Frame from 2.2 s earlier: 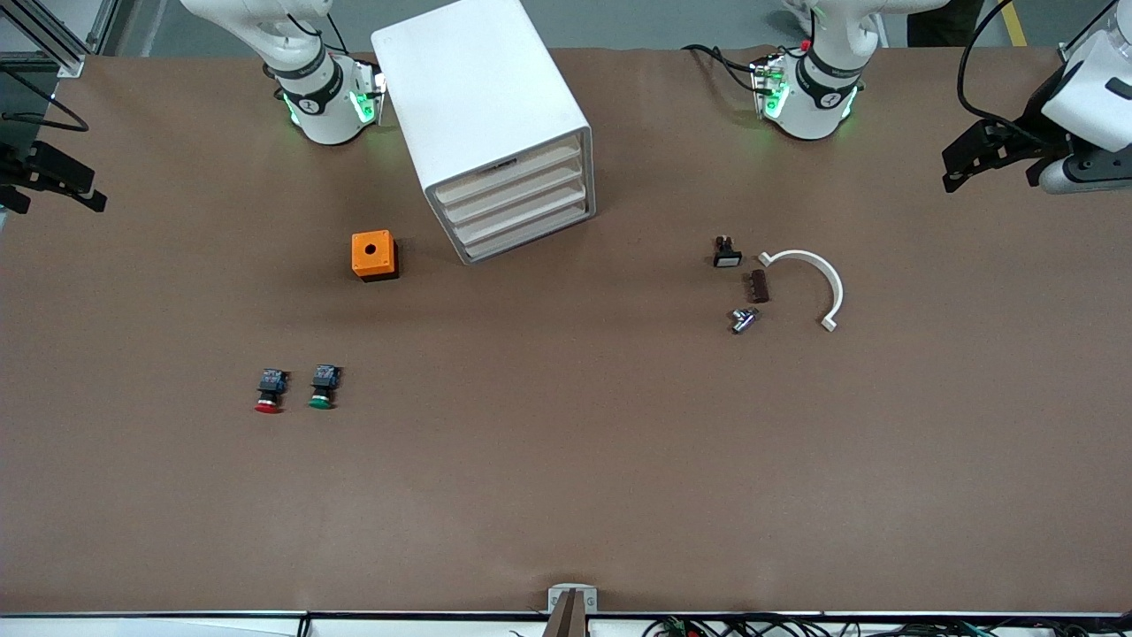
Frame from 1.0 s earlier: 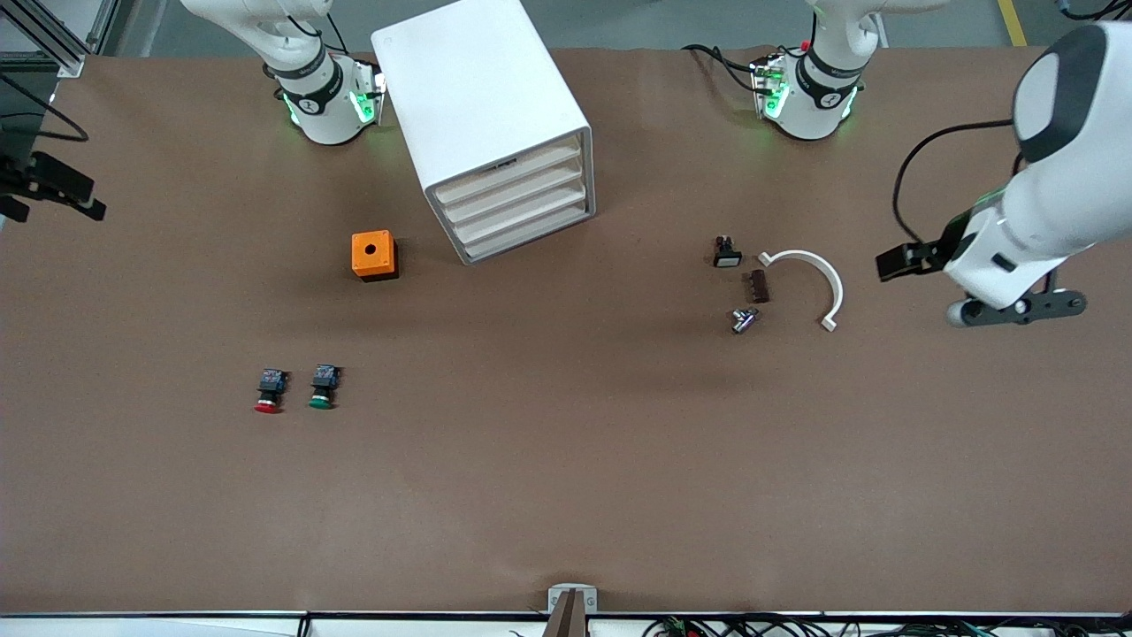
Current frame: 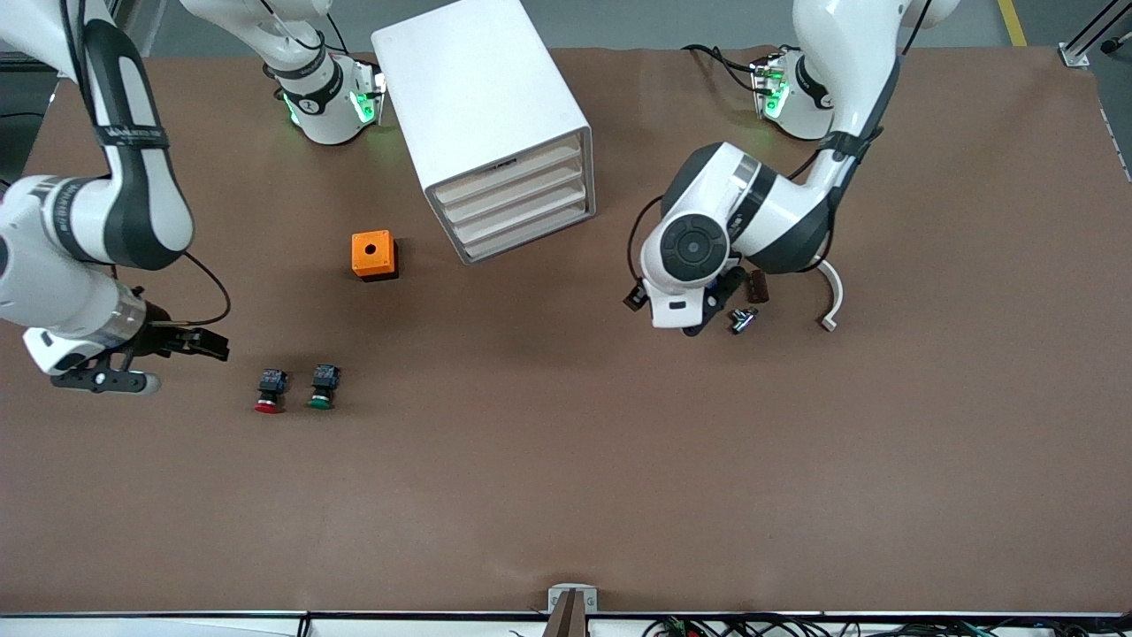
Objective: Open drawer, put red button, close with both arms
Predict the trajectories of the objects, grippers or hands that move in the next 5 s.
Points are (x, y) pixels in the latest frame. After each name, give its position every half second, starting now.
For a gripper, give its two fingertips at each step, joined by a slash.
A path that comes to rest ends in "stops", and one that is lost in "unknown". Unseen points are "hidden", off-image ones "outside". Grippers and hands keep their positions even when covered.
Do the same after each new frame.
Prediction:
red push button: (271, 389) (271, 389) (271, 389) (271, 389) (269, 389) (265, 382) (253, 362) (278, 337) (375, 301) (471, 269) (495, 268)
white drawer: (497, 149) (497, 149) (497, 149) (497, 149) (497, 149) (497, 149) (512, 182) (525, 211) (528, 218) stops
robot's left gripper: (639, 292)/(671, 252) (584, 260)/(596, 213) (555, 247)/(553, 201) (539, 222)/(532, 197) (531, 205)/(525, 182) (526, 190)/(524, 185) (545, 224)/(543, 218) (561, 255)/(560, 249) (566, 276)/(564, 255) (609, 331)/(603, 285) (654, 360)/(651, 308)
robot's right gripper: (169, 352)/(222, 355) (217, 366)/(263, 374) (238, 375)/(282, 383) (245, 375)/(287, 384) (261, 379)/(280, 383) (263, 371)/(281, 377) (252, 341)/(271, 350) (276, 314)/(295, 327) (394, 271)/(411, 286) (489, 247)/(504, 263) (523, 245)/(535, 262)

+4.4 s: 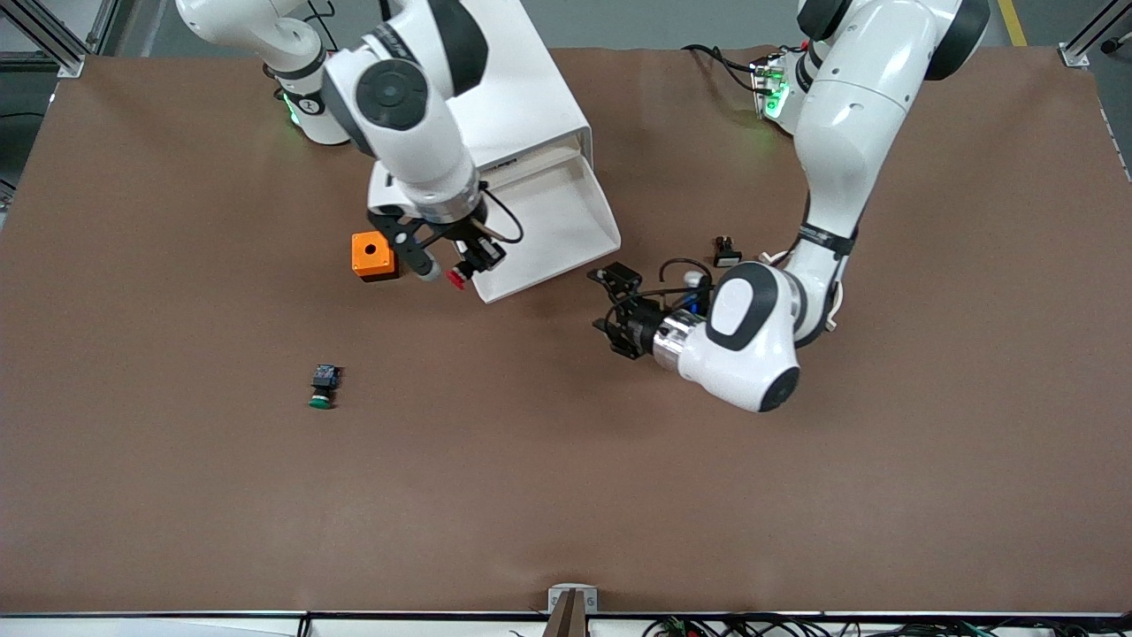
red push button: (467, 269) (490, 268) (514, 267) (518, 267) (518, 267) (518, 267) (517, 265) (513, 258) (493, 212) (488, 198) (488, 197)
white drawer: (529, 219) (529, 219) (529, 219) (529, 219) (529, 219) (529, 219) (528, 217) (523, 208) (503, 163) (497, 150) (497, 149)
robot's left gripper: (595, 320)/(590, 275) (645, 355)/(641, 303) (701, 374)/(700, 317) (715, 360)/(743, 309) (701, 346)/(742, 308) (635, 336)/(679, 309) (574, 314)/(619, 295) (540, 277)/(584, 261) (510, 232)/(553, 215) (504, 216)/(546, 198) (558, 270)/(599, 241)
robot's right gripper: (475, 247)/(490, 264) (522, 246)/(535, 263) (519, 237)/(539, 265) (515, 231)/(545, 270) (404, 273)/(451, 305) (236, 308)/(295, 324) (95, 319)/(158, 321) (60, 326)/(129, 327) (84, 304)/(148, 303) (52, 262)/(120, 262) (56, 242)/(124, 240)

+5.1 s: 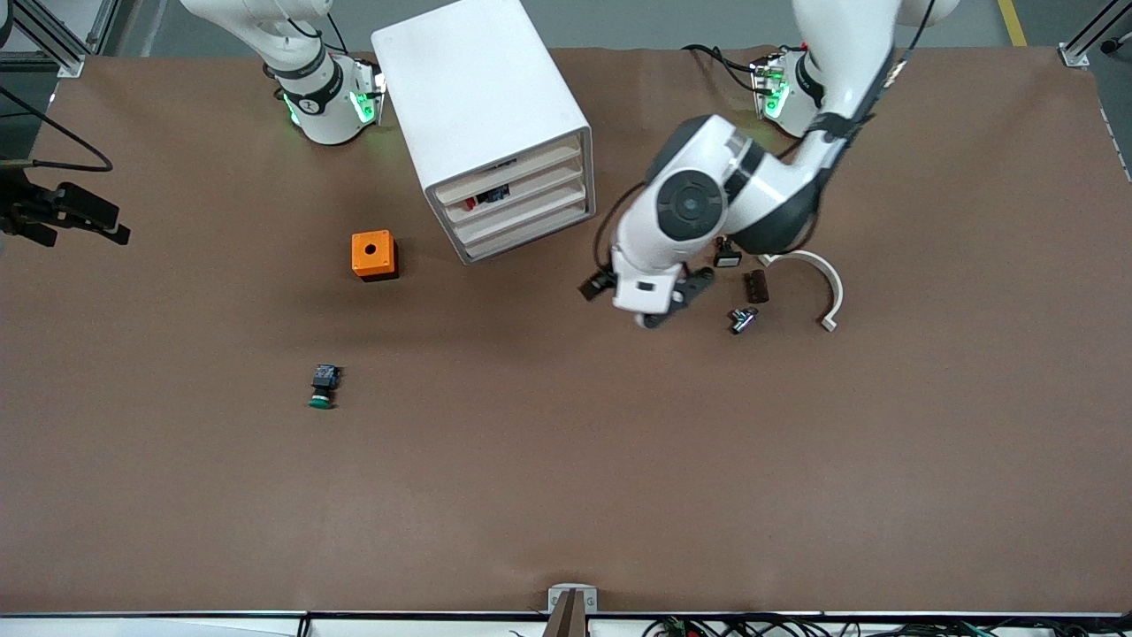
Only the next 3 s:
robot's left gripper: (596, 289)/(637, 258) (719, 315)/(767, 281) (850, 292)/(908, 265) (921, 233)/(994, 225) (924, 208)/(998, 202) (925, 206)/(999, 200) (932, 202)/(1006, 195)
robot's right gripper: (58, 240)/(125, 238) (38, 221)/(109, 215) (40, 216)/(111, 211) (28, 200)/(103, 196) (38, 202)/(111, 197) stops

